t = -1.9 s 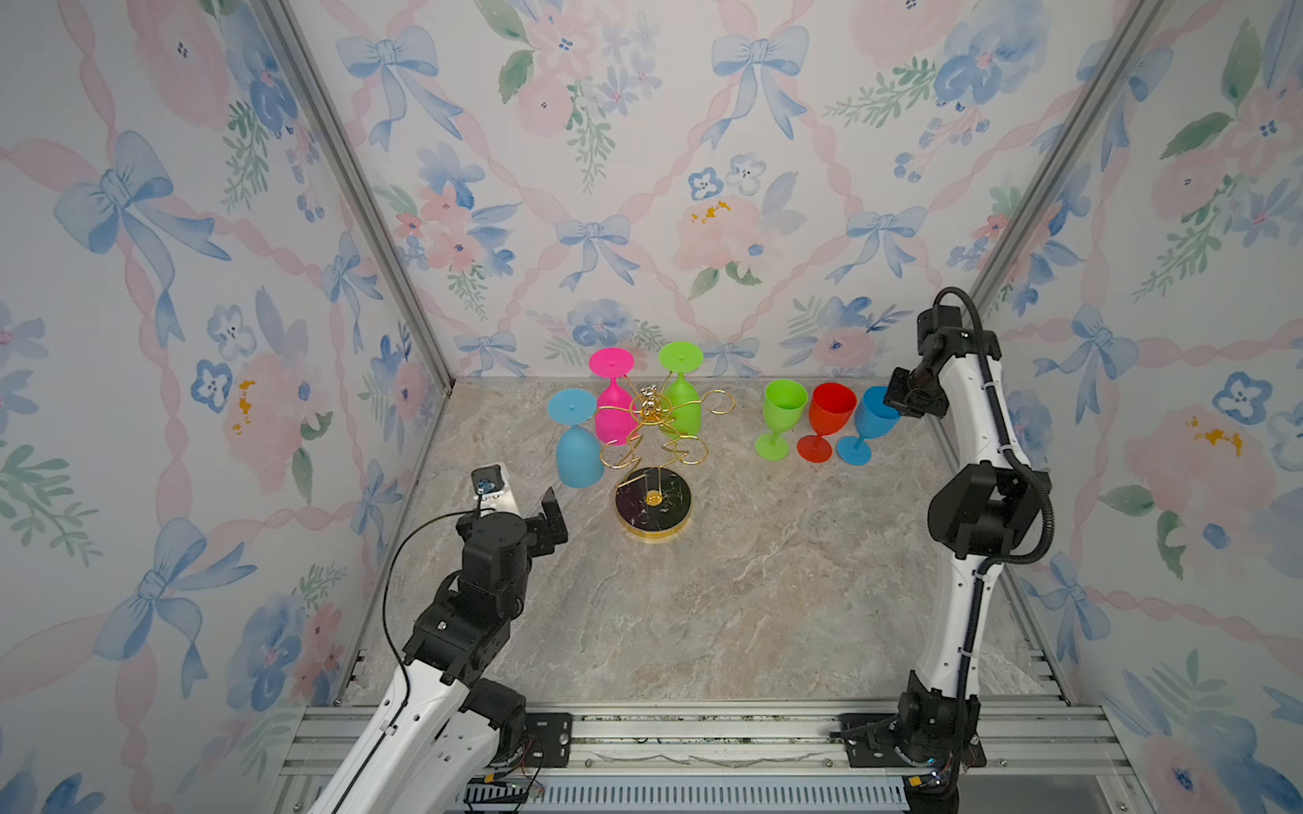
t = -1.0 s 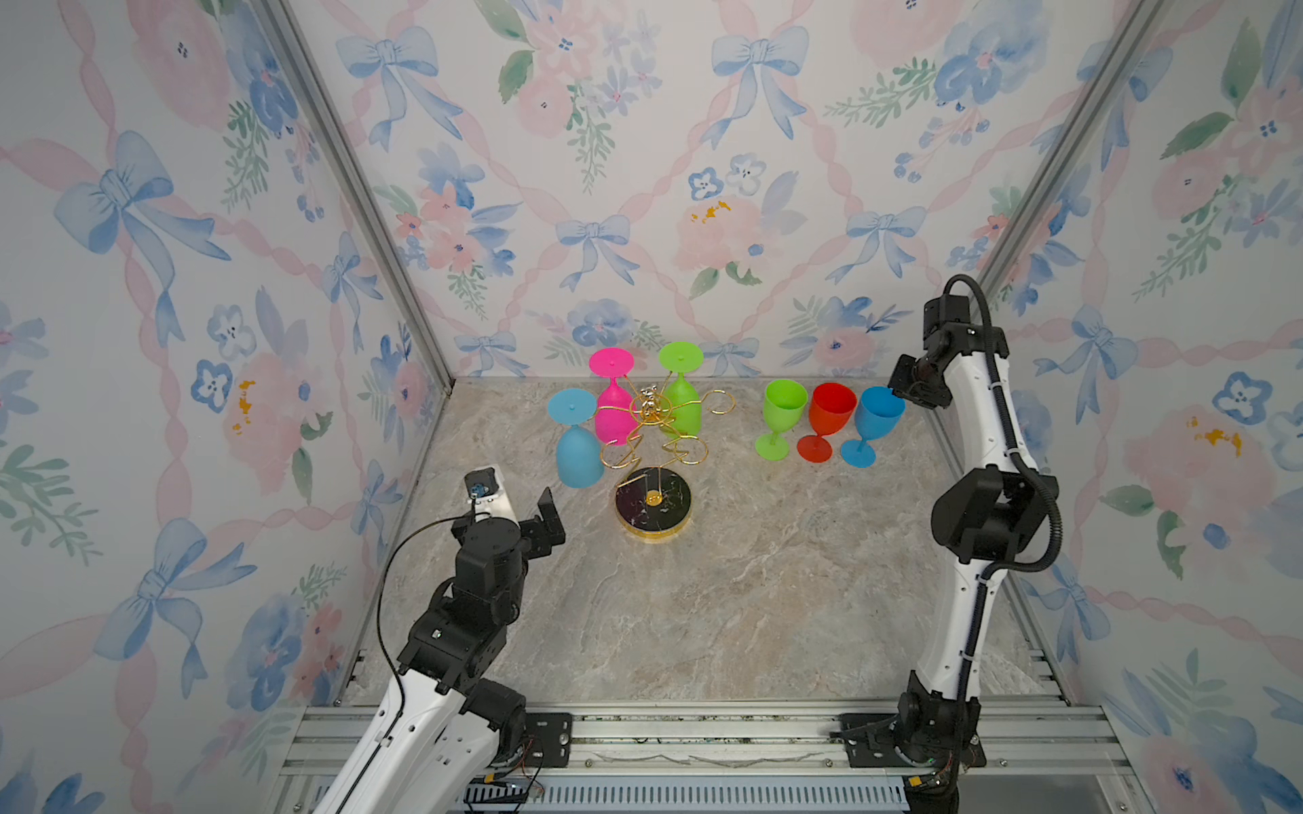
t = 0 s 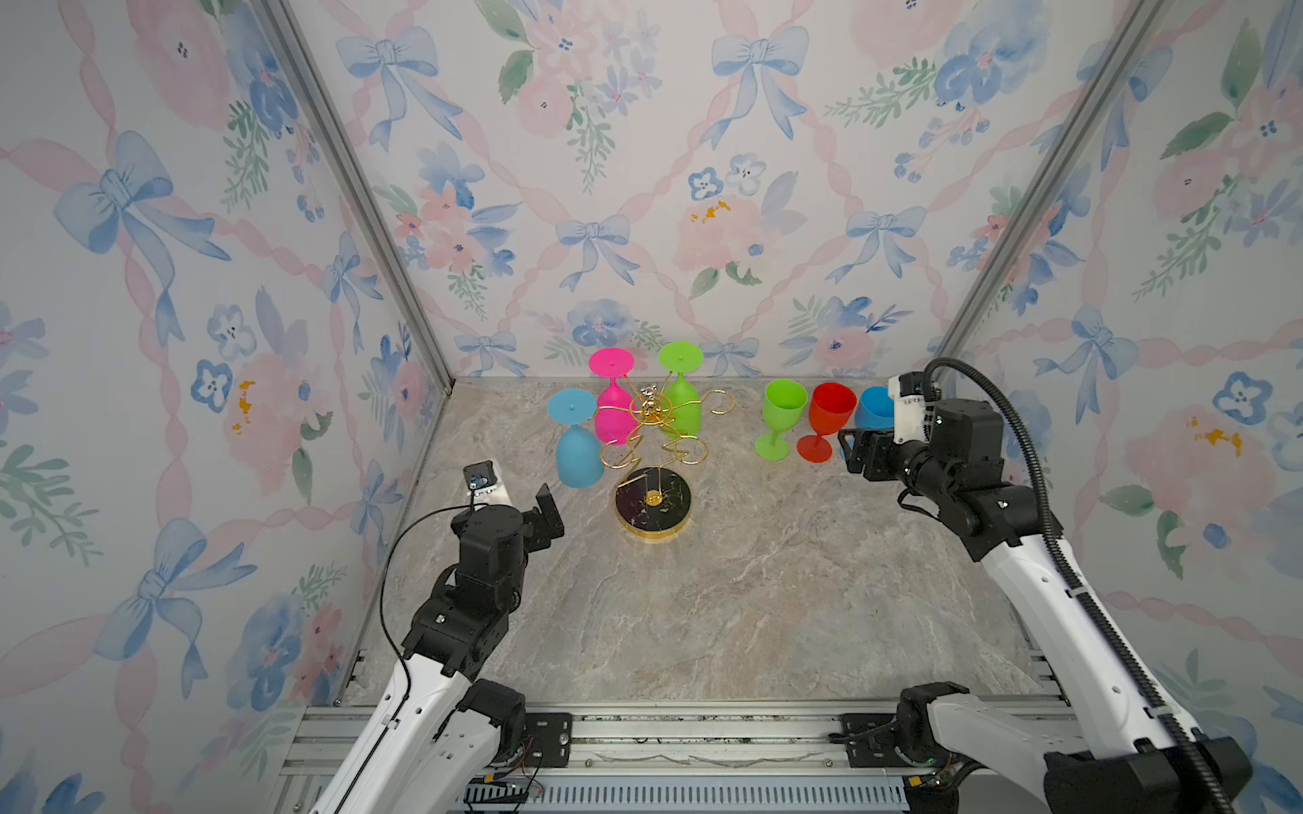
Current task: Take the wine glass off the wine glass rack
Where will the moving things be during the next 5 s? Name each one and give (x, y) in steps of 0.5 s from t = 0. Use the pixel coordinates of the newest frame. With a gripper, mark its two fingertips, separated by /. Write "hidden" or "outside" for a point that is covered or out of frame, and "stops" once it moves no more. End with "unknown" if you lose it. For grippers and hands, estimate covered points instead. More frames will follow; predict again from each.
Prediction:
robot's left gripper: (485, 502)/(545, 487) (475, 480)/(531, 459) (477, 455)/(520, 431) (511, 428)/(540, 408) (532, 423)/(552, 404) (546, 423)/(559, 407) (552, 416)/(561, 403) (556, 417)/(562, 407) (559, 414)/(561, 409) (559, 409)/(560, 407) (570, 412)/(571, 410)
robot's right gripper: (839, 434)/(882, 433) (791, 478)/(832, 462) (790, 482)/(832, 465) stops

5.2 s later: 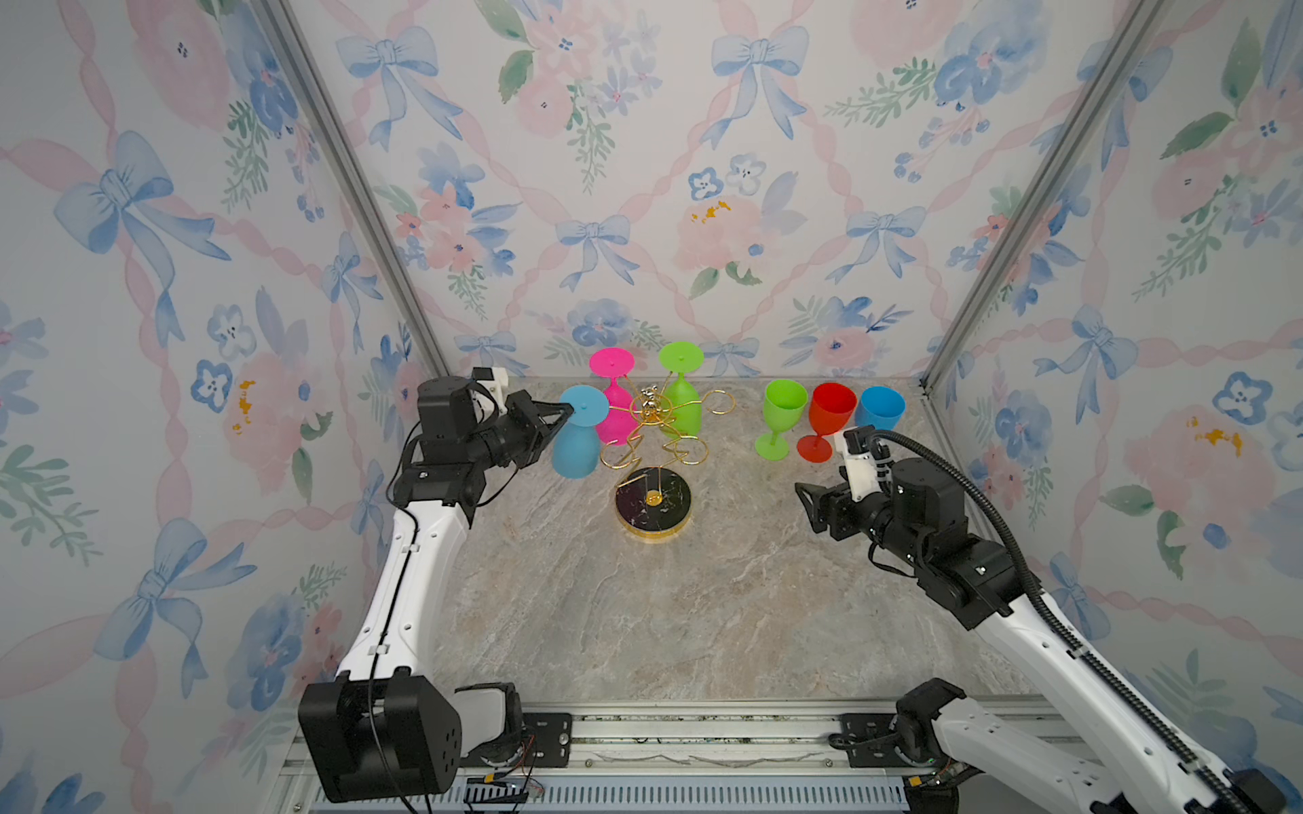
light blue wine glass: (578, 438) (584, 435) (587, 433) (590, 431) (592, 426) (582, 419) (565, 416) (529, 425) (518, 463) (538, 511) (587, 527)
robot's left gripper: (569, 411)/(570, 409) (576, 408)/(577, 406) (579, 402)/(580, 400) (584, 400)/(585, 398) (591, 400)/(592, 398) (591, 391)/(592, 389) (566, 386)/(567, 384) (534, 393)/(534, 392) (524, 448)/(526, 447) (553, 494)/(555, 493) (605, 526)/(607, 526)

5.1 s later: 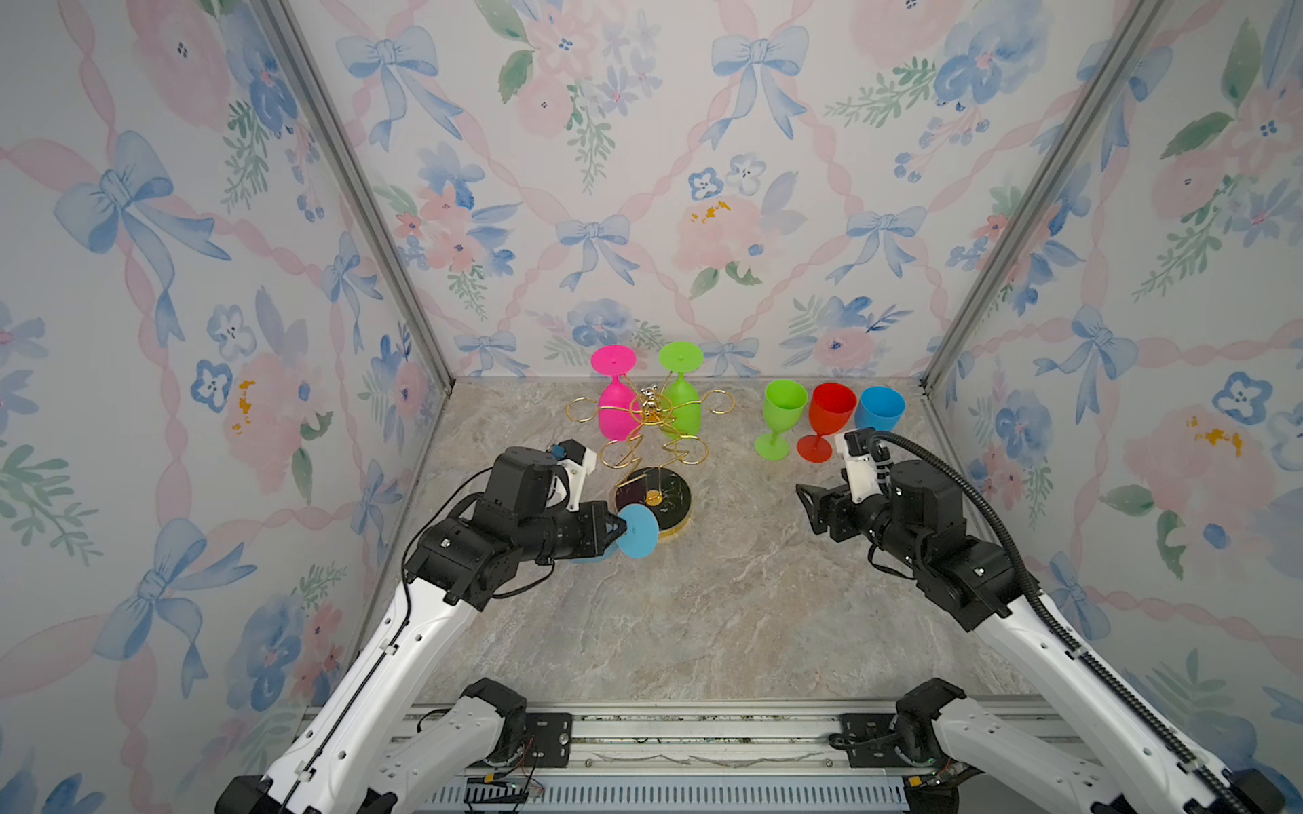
light blue wine glass: (603, 529) (713, 541) (774, 543) (753, 519) (732, 518) (726, 523) (733, 533) (741, 538) stops
robot's left gripper: (623, 527)/(625, 527) (727, 586)/(729, 587) (799, 597)/(801, 599) (777, 583)/(778, 585) (727, 577)/(727, 578) (724, 579)/(725, 581) (726, 597)/(726, 599) (725, 599)/(724, 601) stops
robot's right gripper: (797, 488)/(840, 473) (802, 492)/(847, 478) (846, 471)/(895, 472) (848, 459)/(887, 472) (815, 449)/(852, 457) (776, 466)/(808, 471) (774, 468)/(801, 476) (761, 488)/(782, 495) (760, 504)/(777, 510) (765, 517)/(773, 519) (772, 525)/(775, 526)

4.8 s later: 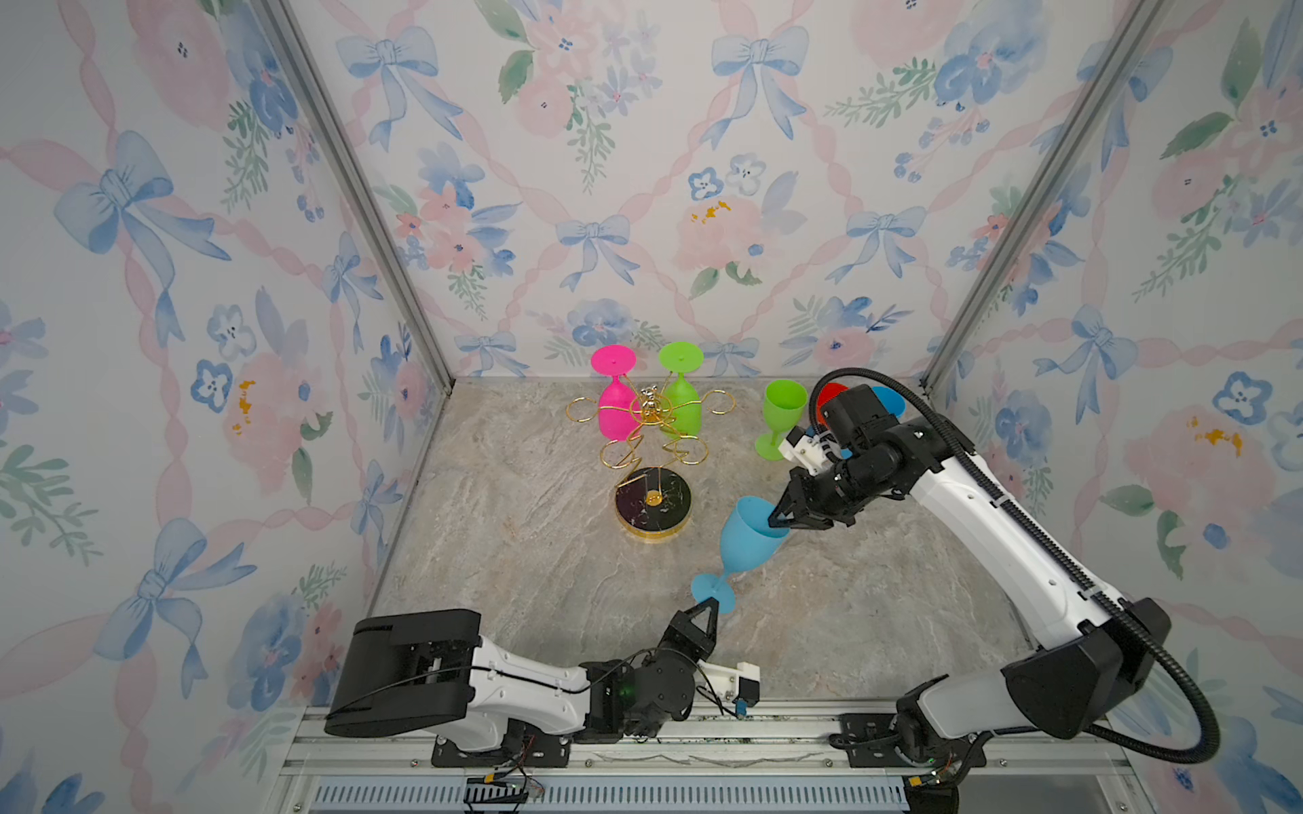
light blue wine glass: (745, 545) (747, 542) (758, 528) (806, 512) (857, 498) (893, 483) (928, 468) (928, 448) (927, 431) (922, 425) (919, 424)
robot's left gripper: (716, 601)/(715, 602) (716, 599)/(714, 603) (721, 595)/(714, 608) (715, 580)/(719, 610) (668, 536)/(703, 580) (609, 499)/(664, 536) (551, 493)/(616, 516) (496, 489)/(562, 490) (476, 493)/(542, 489) stops
robot's right gripper: (770, 523)/(773, 525) (776, 527)/(778, 528) (782, 521)/(784, 521) (837, 496)/(839, 497) (904, 494)/(906, 495) (945, 492)/(947, 493) (965, 468)/(967, 469) (966, 442)/(968, 443) (962, 425)/(964, 426) (957, 425)/(958, 426) (951, 423)/(953, 425)

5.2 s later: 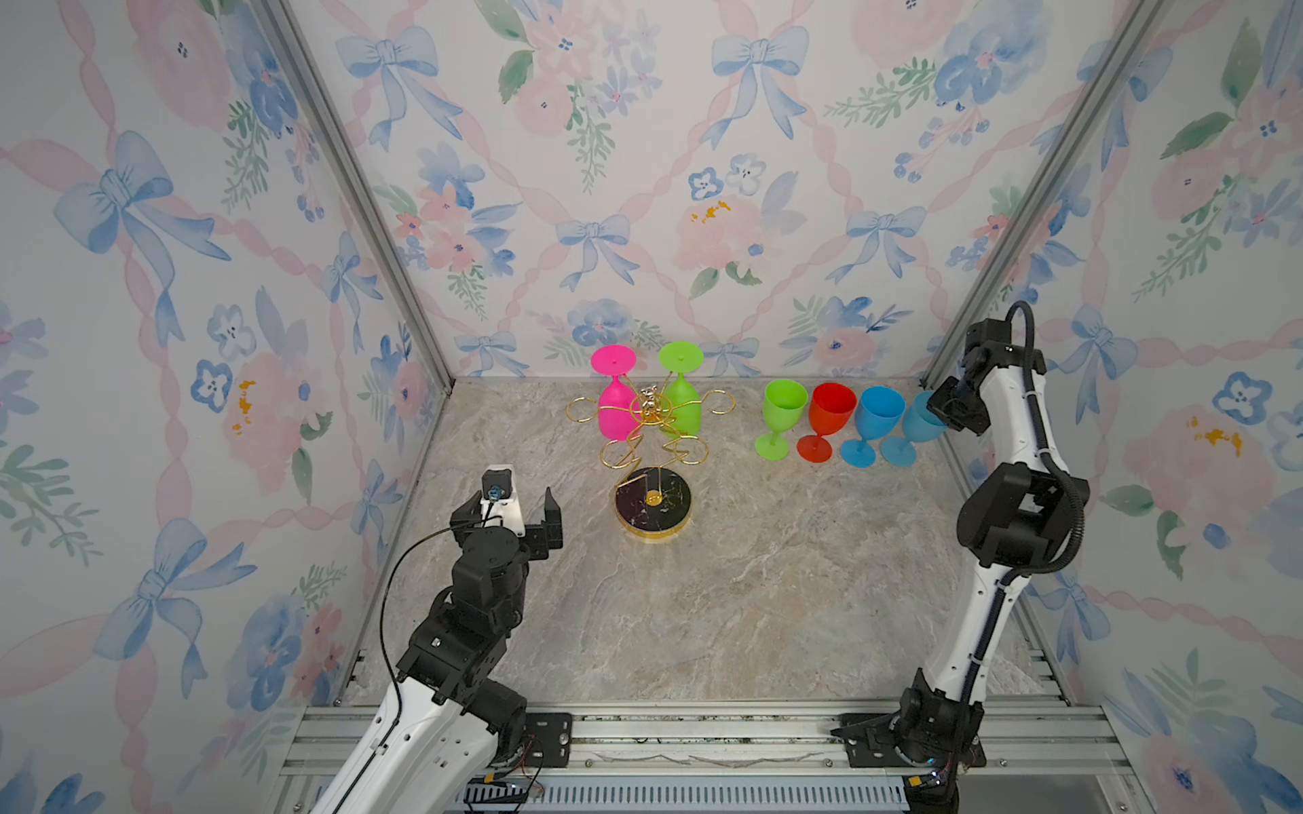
robot's left gripper: (482, 494)/(547, 491) (484, 494)/(549, 491) (486, 494)/(550, 492) (483, 494)/(547, 491) (473, 460)/(533, 449) (491, 398)/(532, 384) (543, 363)/(563, 351) (581, 361)/(593, 352) (590, 365)/(599, 357) stops
robot's right gripper: (951, 423)/(952, 425) (946, 417)/(958, 424) (945, 396)/(975, 417) (910, 397)/(955, 422) (852, 445)/(896, 454) (832, 470)/(873, 475) (832, 480)/(873, 485) stops

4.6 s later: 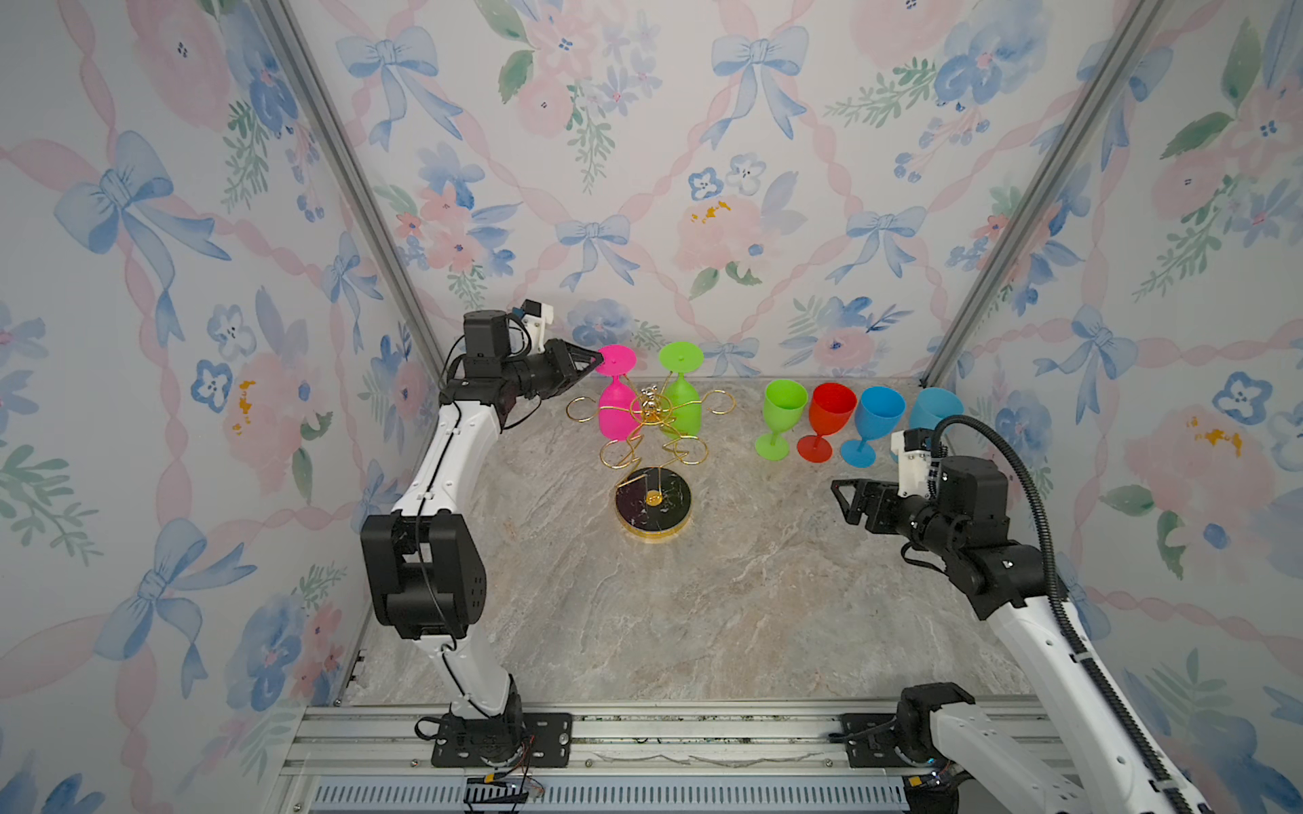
pink wine glass: (617, 399) (615, 393) (612, 386) (610, 384) (613, 387) (620, 390) (624, 388) (627, 382) (615, 368) (583, 350) (548, 324)
robot's left gripper: (597, 362)/(602, 357) (598, 361)/(601, 358) (601, 358)/(603, 357) (601, 358)/(602, 357) (604, 362)/(605, 361) (612, 362)/(613, 361) (617, 365)/(617, 364) (621, 355)/(622, 354) (623, 338)/(624, 337) (574, 321)/(575, 320) (541, 299)/(542, 298)

